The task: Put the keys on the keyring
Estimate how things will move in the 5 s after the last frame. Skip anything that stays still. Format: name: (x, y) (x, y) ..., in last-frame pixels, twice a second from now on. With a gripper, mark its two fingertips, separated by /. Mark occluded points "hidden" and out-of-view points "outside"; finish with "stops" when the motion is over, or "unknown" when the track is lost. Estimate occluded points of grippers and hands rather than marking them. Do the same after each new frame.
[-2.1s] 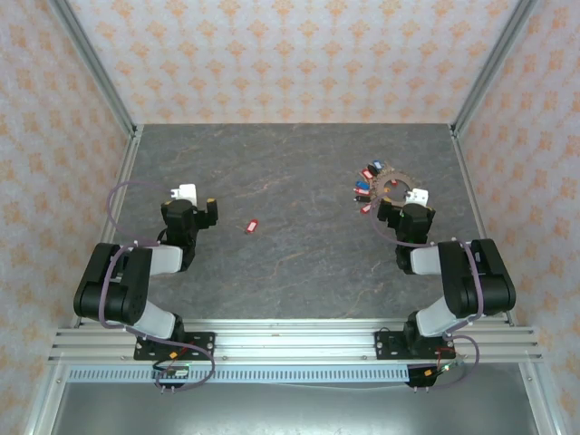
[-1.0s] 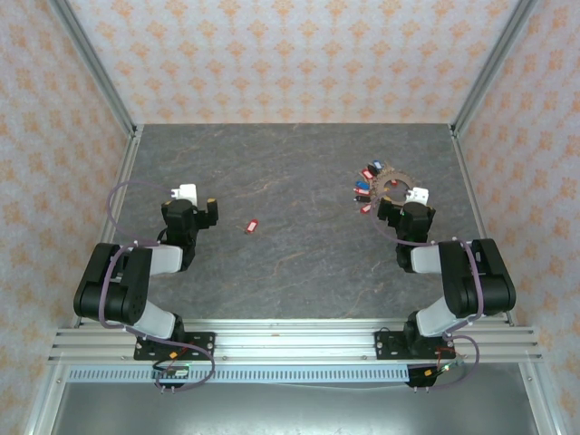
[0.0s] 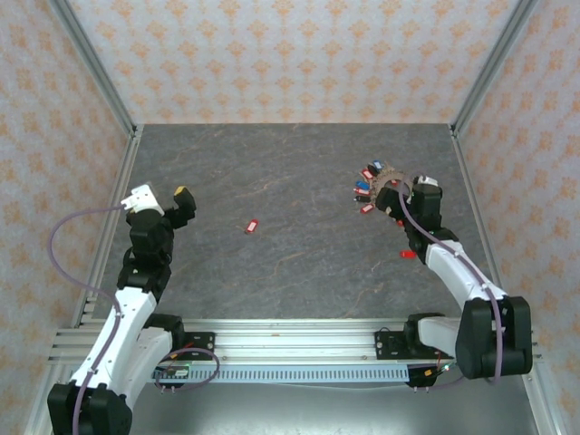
metal ring disc with tagged keys: (391, 190) (391, 190) (391, 190) (391, 190) (365, 207) (351, 225) (339, 244) stops
robot's left gripper: (146, 203)/(179, 189) (155, 208)/(186, 193) (174, 211)/(202, 198) (188, 217)/(216, 208) (198, 215)/(226, 207) (217, 213)/(244, 208) (278, 215)/(295, 216) (322, 226)/(329, 227) (328, 235)/(331, 236) (328, 236)/(329, 237) (325, 234)/(326, 234)
robot's right gripper: (386, 193)/(414, 205) (379, 187)/(404, 198) (372, 180)/(393, 190) (368, 181)/(387, 190) (343, 199)/(361, 205) (316, 234)/(333, 240) (360, 223)/(373, 232) (359, 244)/(370, 253) (359, 246)/(368, 253) (359, 245)/(367, 252) (356, 241)/(362, 249)

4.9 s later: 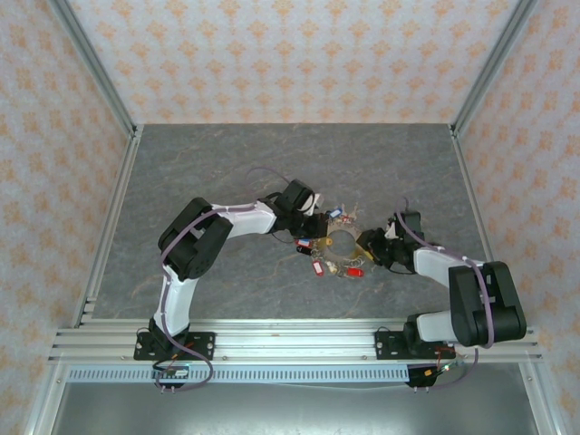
metal ring disc with tagged keys: (339, 244) (338, 242) (336, 238) (332, 227) (327, 215) (323, 204) (322, 202) (319, 193) (311, 192) (305, 195) (300, 199)
robot's left gripper: (325, 234)/(326, 234) (325, 232)/(327, 232) (322, 226)/(329, 225) (293, 192)/(313, 188) (294, 193)/(306, 188) (303, 193)/(307, 191) (303, 191)/(307, 189) (296, 183)/(299, 182) (286, 181)/(289, 181) (277, 179)/(280, 180) (277, 179)/(279, 181)
robot's right gripper: (357, 242)/(363, 249) (356, 243)/(359, 247) (358, 240)/(359, 240) (359, 218)/(359, 218) (351, 204)/(351, 204) (347, 203)/(347, 203) (347, 202)/(348, 204) (358, 195)/(365, 199) (349, 211)/(356, 207) (319, 234)/(325, 227) (312, 233)/(317, 227)

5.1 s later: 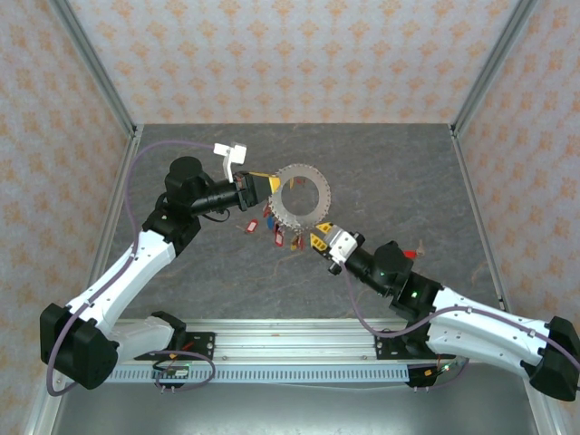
metal ring disc with tagged keys: (299, 199) (298, 192) (296, 188) (295, 185) (295, 185) (295, 185) (295, 184) stops
robot's left gripper: (277, 179)/(279, 180) (272, 174)/(274, 174) (269, 173)/(271, 173) (268, 172)/(269, 172) stops
robot's right gripper: (313, 233)/(318, 227) (316, 236)/(321, 230) (312, 231)/(315, 226) (312, 224)/(316, 219) (312, 217)/(316, 213) (310, 217)/(314, 213) (308, 217)/(314, 211) (310, 213)/(317, 206) (310, 213)/(319, 205) (309, 224)/(315, 217) (304, 222)/(310, 215)

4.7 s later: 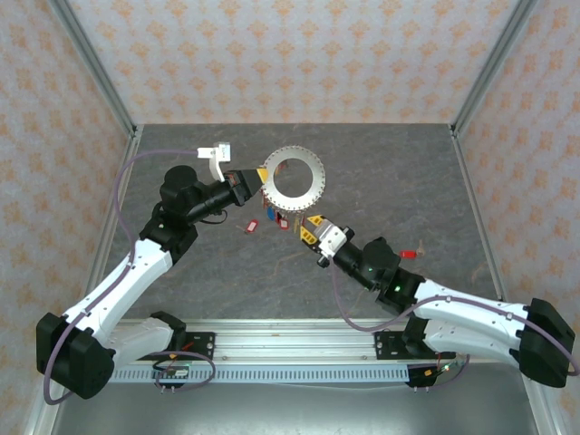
metal ring disc with tagged keys: (292, 182) (291, 183) (290, 183) (290, 183) (290, 183) (289, 183) (288, 184) (289, 199) (302, 224) (314, 246) (310, 259)
robot's left gripper: (265, 171)/(266, 171) (264, 171)/(265, 171) (263, 171)/(264, 171) (263, 171)/(264, 171) (263, 172)/(264, 172) (263, 172)/(264, 172) (260, 173)/(261, 173) (262, 191)/(266, 189) (268, 216)/(280, 212) (265, 221)/(281, 215) (245, 206)/(265, 208)
robot's right gripper: (303, 226)/(309, 219) (306, 220)/(313, 213) (305, 219)/(310, 213) (305, 212)/(311, 207) (307, 210)/(312, 205) (308, 208)/(309, 207) (310, 206)/(310, 206) (312, 210)/(312, 210) (317, 217)/(317, 217) (322, 227)/(322, 227) (308, 243)/(308, 243)

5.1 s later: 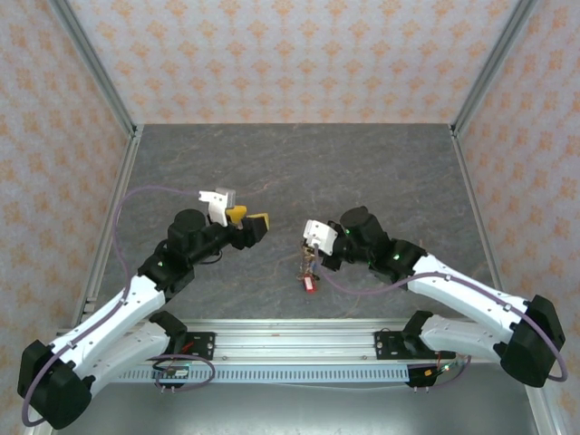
robot's left gripper: (247, 209)/(267, 215) (271, 224)/(280, 238) (293, 238)/(297, 251) (298, 244)/(300, 254) (300, 244)/(301, 251) (301, 247)/(301, 247) stops

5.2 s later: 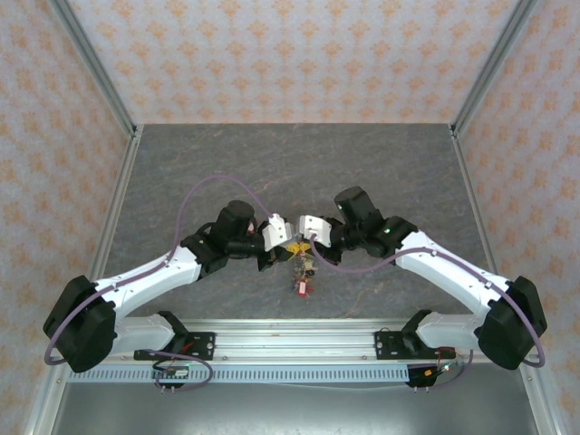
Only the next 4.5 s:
metal ring disc with tagged keys: (304, 264) (303, 263) (302, 262) (299, 256) (294, 246) (292, 243) stops
key with solid red tag: hidden hidden hidden hidden (412, 252) (412, 252) (412, 252) (412, 252) (411, 252) (380, 249)
robot's left gripper: (299, 248)/(299, 249) (299, 249)/(299, 249) (298, 248)/(298, 248) (298, 239)/(298, 239) (292, 228)/(292, 228) (292, 227)/(292, 227) (289, 228)/(289, 228) stops
robot's right gripper: (302, 247)/(302, 247) (303, 247)/(303, 247) (305, 247)/(306, 241) (349, 205)/(358, 202) (406, 225)/(417, 235) (409, 232)/(421, 244) (414, 248)/(422, 258) (417, 251)/(423, 259) (418, 252)/(419, 254) (377, 242)/(380, 243)

